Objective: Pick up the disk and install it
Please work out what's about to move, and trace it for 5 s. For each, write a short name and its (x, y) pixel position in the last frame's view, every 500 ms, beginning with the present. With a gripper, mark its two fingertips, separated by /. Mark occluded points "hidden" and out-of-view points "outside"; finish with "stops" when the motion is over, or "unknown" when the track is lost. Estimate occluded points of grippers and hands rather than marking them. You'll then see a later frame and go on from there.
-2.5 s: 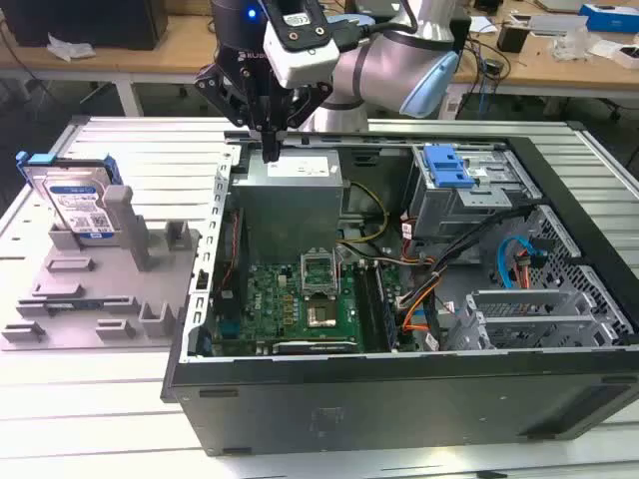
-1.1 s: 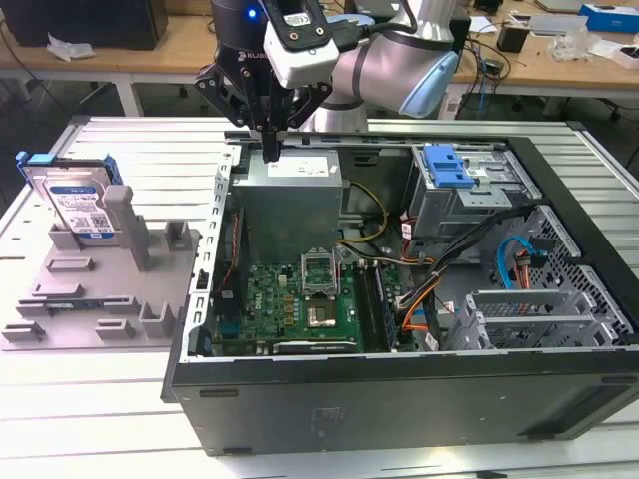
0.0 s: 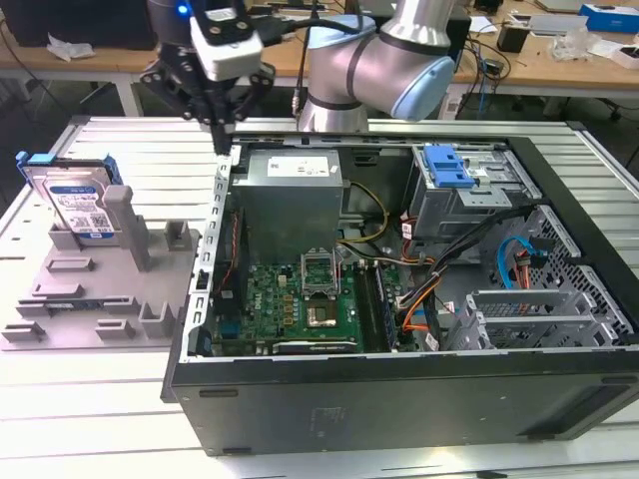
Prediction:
gripper: (233, 168)/(232, 168) (209, 162)/(208, 162) (187, 159)/(187, 159) (160, 158)/(160, 158) (139, 159)/(139, 159) (114, 161)/(114, 161) (95, 162)/(95, 162) stops

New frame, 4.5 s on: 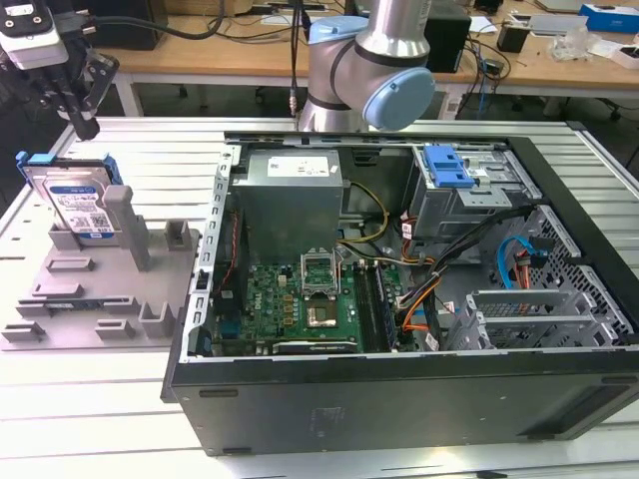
gripper: (92, 161)/(92, 161) (91, 161)/(90, 161) (89, 161)/(88, 161) (88, 161)/(87, 162) (87, 162)/(87, 162) (93, 160)/(79, 164) (100, 156)/(68, 167) (98, 155)/(68, 169) stops

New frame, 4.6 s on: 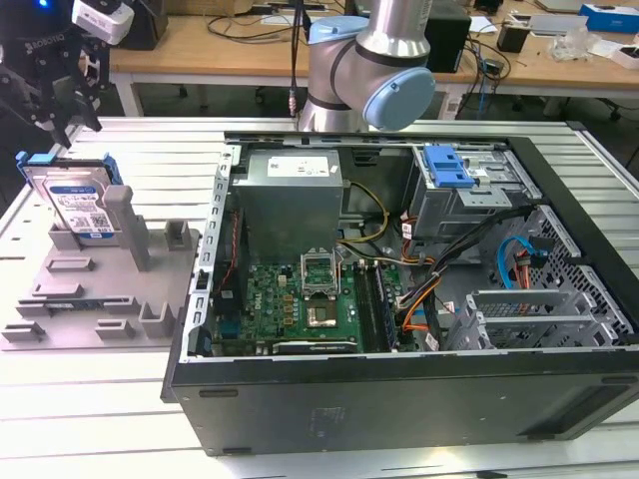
gripper: (94, 154)/(69, 171) (92, 154)/(69, 172) (90, 155)/(70, 174) (88, 156)/(72, 175) (86, 157)/(74, 177) (86, 158)/(75, 178) (85, 158)/(76, 178) (82, 160)/(73, 180) (76, 161)/(68, 180) (66, 160)/(57, 179) (56, 159)/(47, 179)

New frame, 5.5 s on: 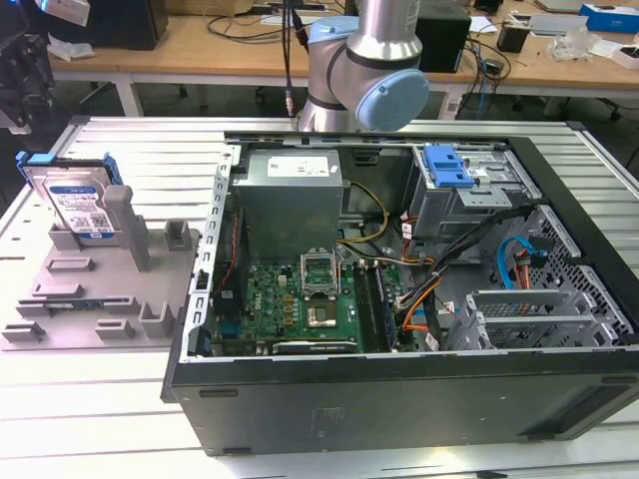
gripper: (52, 158)/(43, 178) (50, 162)/(40, 181) (51, 164)/(42, 183) (50, 167)/(40, 187) (51, 170)/(41, 190) (53, 174)/(44, 193) (55, 177)/(45, 196) (56, 180)/(48, 199) (58, 182)/(49, 202) (60, 186)/(51, 205) (61, 189)/(53, 209)

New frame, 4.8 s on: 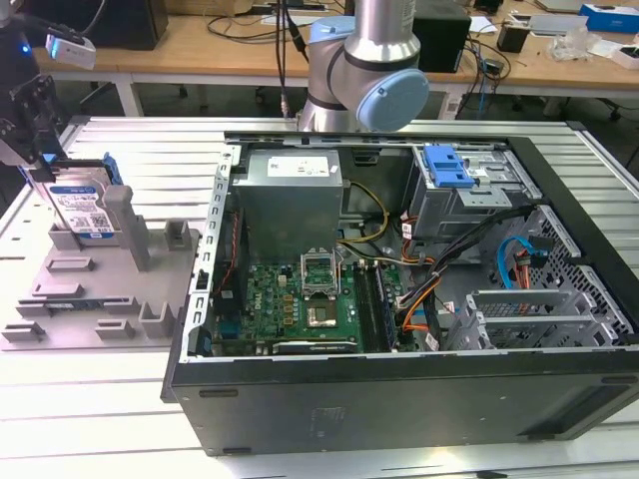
gripper: (61, 188)/(52, 208) (62, 191)/(54, 210) (64, 193)/(55, 213) stops

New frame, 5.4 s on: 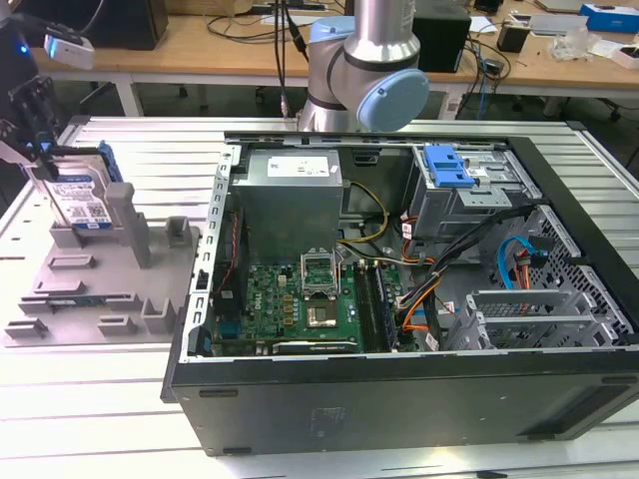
hard disk in blue caddy: (77, 191) (72, 178) (67, 165) (61, 147) (54, 127) (47, 108) (37, 81) (32, 69) (33, 71) (38, 76) (45, 82)
gripper: (60, 191)/(54, 205) (56, 184)/(50, 198) (48, 169)/(42, 183) (38, 150)/(31, 164) (27, 131)/(20, 145) (15, 109)/(7, 123) (0, 82)/outside outside outside outside (6, 78)/outside

